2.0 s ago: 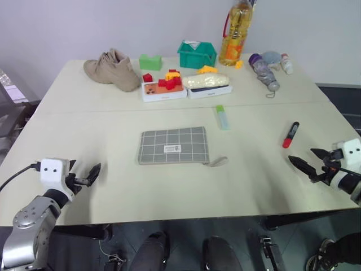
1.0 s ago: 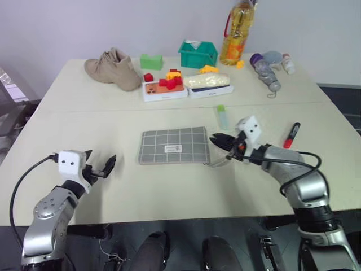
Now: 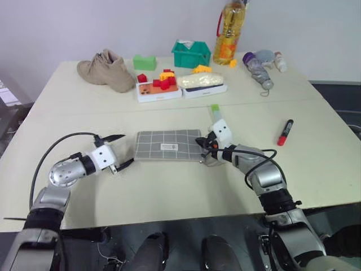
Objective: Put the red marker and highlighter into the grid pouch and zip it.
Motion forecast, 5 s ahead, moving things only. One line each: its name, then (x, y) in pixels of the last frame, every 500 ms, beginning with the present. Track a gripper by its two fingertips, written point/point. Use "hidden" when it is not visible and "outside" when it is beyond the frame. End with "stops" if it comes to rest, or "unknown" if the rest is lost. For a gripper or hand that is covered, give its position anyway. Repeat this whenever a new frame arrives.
grey grid pouch: (169, 145) (169, 145) (169, 144) (165, 131) (166, 127) (169, 126) (171, 126) (173, 126) (178, 128) (175, 126) (158, 119)
left gripper: (125, 135)/(134, 159) (146, 139)/(142, 160) (148, 144)/(146, 147) (141, 142)/(142, 146) (142, 141)/(144, 145) (146, 141)/(148, 145) (148, 139)/(150, 143) (149, 140)/(152, 144) (153, 142)/(156, 146) (151, 138)/(154, 142) (136, 132)/(139, 136)
right gripper: (196, 142)/(195, 139) (196, 142)/(195, 139) (197, 142)/(196, 139) (201, 132)/(211, 122) (190, 132)/(201, 125) (192, 128)/(195, 126) (187, 131)/(199, 125) (181, 136)/(183, 134) (156, 153)/(157, 150) (165, 156)/(173, 135) (212, 123)/(223, 112)

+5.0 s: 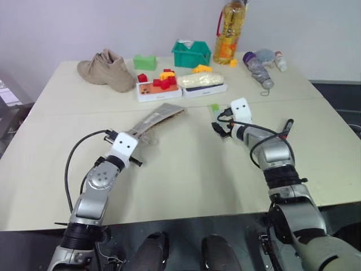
grey grid pouch: (158, 119) (160, 118) (162, 112) (165, 115) (180, 136) (182, 137) (179, 128) (181, 128) (179, 125) (183, 126) (189, 129)
green highlighter: (217, 116) (217, 112) (200, 116) (193, 121) (190, 142) (186, 139) (184, 129) (186, 130) (182, 125) hidden hidden
red and black marker: (285, 132) (285, 132) (285, 132) (285, 132) (285, 132) (288, 133) (289, 134) (284, 134) (227, 132) (210, 133) (204, 131)
left gripper: (136, 132)/(139, 136) (139, 133)/(142, 137) (140, 129)/(144, 133) (143, 131)/(146, 135) (164, 145)/(164, 148) (161, 145)/(162, 148) (160, 139)/(162, 143) (162, 139)/(164, 143) (159, 134)/(160, 139) (163, 135)/(164, 139) (171, 137)/(172, 141)
right gripper: (212, 123)/(223, 112) (217, 120)/(223, 114) (202, 126)/(210, 118) (196, 130)/(204, 123) (193, 149)/(197, 139) (205, 150)/(212, 132) (272, 129)/(290, 117) (279, 137)/(287, 135) (230, 139)/(234, 134) (211, 138)/(213, 133) (201, 134)/(202, 130)

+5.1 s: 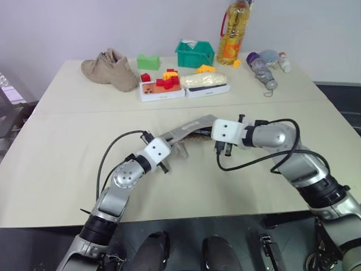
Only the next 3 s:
grey grid pouch: (191, 130) (196, 121) (200, 112) (201, 113) (199, 114) (189, 123) (184, 135)
red and black marker: (203, 131) (202, 122) (205, 111) hidden hidden hidden hidden
left gripper: (173, 138)/(174, 142) (175, 131)/(177, 134) (175, 123)/(178, 125) (178, 123)/(180, 125) (175, 123)/(177, 125) (160, 131)/(165, 134) (127, 151)/(147, 160)
right gripper: (199, 133)/(200, 129) (192, 135)/(198, 124) (191, 139)/(202, 119) (191, 130)/(199, 120) (205, 121)/(208, 118) (238, 119)/(242, 115) (239, 142)/(251, 129)

